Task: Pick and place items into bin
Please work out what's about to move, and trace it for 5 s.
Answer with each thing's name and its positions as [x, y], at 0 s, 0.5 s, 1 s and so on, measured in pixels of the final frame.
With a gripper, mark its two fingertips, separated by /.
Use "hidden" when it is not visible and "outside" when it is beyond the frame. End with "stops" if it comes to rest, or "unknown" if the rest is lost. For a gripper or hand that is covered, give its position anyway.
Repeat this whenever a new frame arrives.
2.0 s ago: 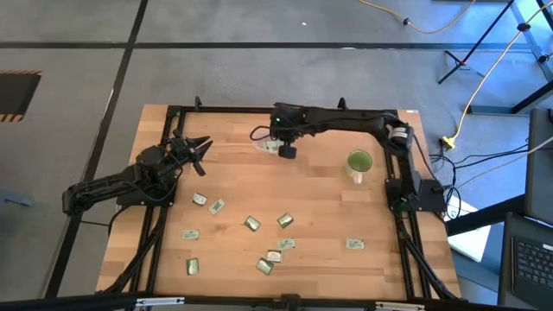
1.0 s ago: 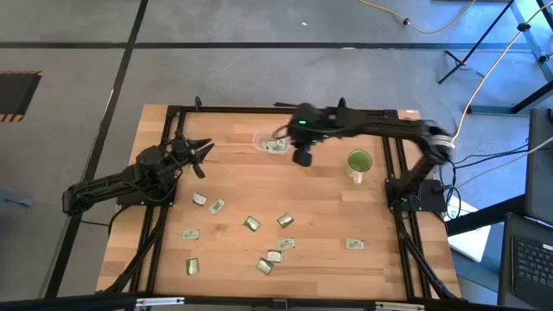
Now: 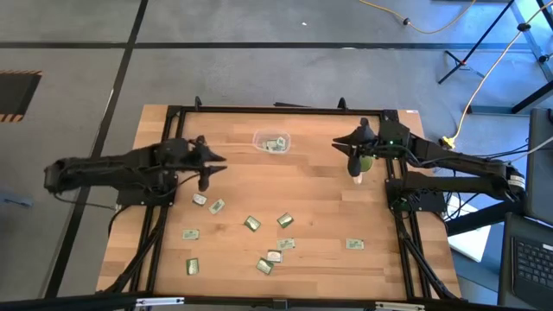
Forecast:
robot's left gripper: [227, 162]/[227, 168] [239, 184]/[238, 190] [248, 197]/[248, 202] [207, 193]/[210, 198] [201, 195]/[204, 199] [194, 197]/[198, 201] [194, 198]/[198, 203] [194, 199]/[198, 203] [197, 202]/[198, 204] [200, 206]/[200, 206] [237, 197]/[237, 197]

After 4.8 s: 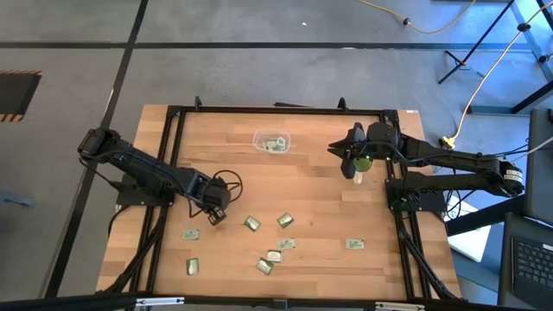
robot's left gripper: [215, 206]/[215, 206] [257, 168]/[257, 168] [271, 142]/[271, 142] [265, 142]/[266, 143] [248, 146]/[250, 150] [224, 190]/[227, 196] [220, 199]/[223, 203] [218, 200]/[221, 204] [218, 204]/[219, 206] [223, 201]/[223, 201] [257, 157]/[258, 157]

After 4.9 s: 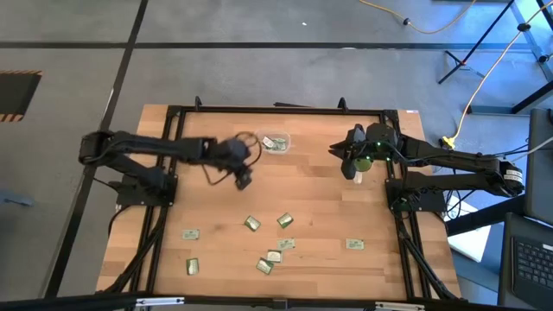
green tea bag: [252, 224] [252, 224] [252, 224] [252, 224] [252, 224] [252, 224] [253, 223] [255, 216] [267, 165] [268, 133] [267, 137]
robot's left gripper: [252, 169]/[252, 169] [274, 136]/[274, 136] [272, 138]/[272, 140] [272, 143]/[272, 147] [256, 196]/[255, 201] [255, 214]/[253, 219] [251, 218]/[250, 222] [250, 216]/[250, 217] [267, 157]/[267, 157] [266, 136]/[266, 136] [264, 138]/[265, 139]

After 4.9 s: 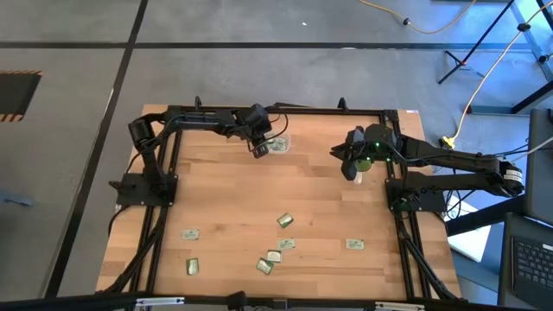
green tea bag: [285, 220] [285, 220] [285, 220] [285, 220] [285, 220] [285, 221] [285, 221] [285, 221] [283, 203] [281, 163] [278, 143]
robot's left gripper: [265, 138]/[265, 139] [268, 131]/[269, 135] [282, 164]/[282, 169] [272, 188]/[272, 194] [253, 185]/[253, 190] [241, 179]/[241, 184] stops
robot's right gripper: [330, 154]/[331, 150] [330, 154]/[331, 150] [330, 154]/[331, 150] [323, 178]/[322, 173] [304, 207]/[302, 202] [289, 225]/[287, 220] [291, 221]/[289, 216] [291, 221]/[291, 219] [291, 212]/[291, 211] [285, 157]/[285, 157] [282, 140]/[282, 140]

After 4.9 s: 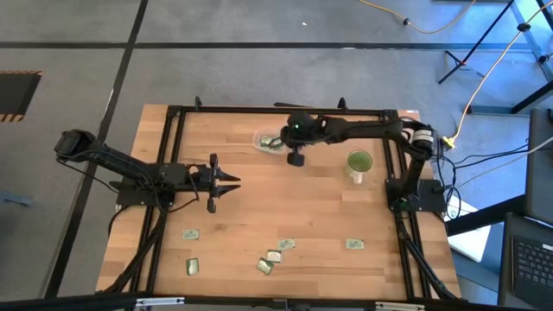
green tea bag: [355, 244] [355, 244] [355, 244] hidden hidden hidden hidden [326, 230] [296, 167] [282, 140] [280, 139]
robot's right gripper: [283, 143]/[283, 143] [283, 143]/[283, 143] [282, 143]/[283, 137] [303, 188]/[303, 181] [346, 227]/[347, 220] [360, 246]/[361, 238] [362, 242]/[362, 239] [340, 238]/[340, 238] [295, 168]/[295, 168] [281, 139]/[281, 139] [285, 138]/[285, 138]

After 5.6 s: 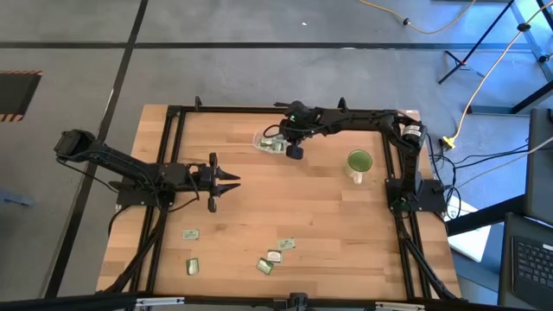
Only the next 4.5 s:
green tea bag: [191, 234] [191, 234] [191, 234] [191, 234] [191, 234] hidden hidden hidden [257, 175] [263, 141]
robot's left gripper: [241, 179]/[241, 184] [241, 179]/[241, 184] [241, 179]/[241, 184] [242, 183]/[242, 188] [226, 202]/[225, 207] [199, 230]/[199, 234] [194, 231]/[194, 236] [193, 235]/[193, 235] [235, 206]/[235, 207] [269, 148]/[269, 148]
robot's right gripper: [283, 139]/[283, 139] [282, 142]/[282, 140] [282, 141]/[282, 138] [297, 160]/[297, 157] [318, 161]/[317, 157] stops

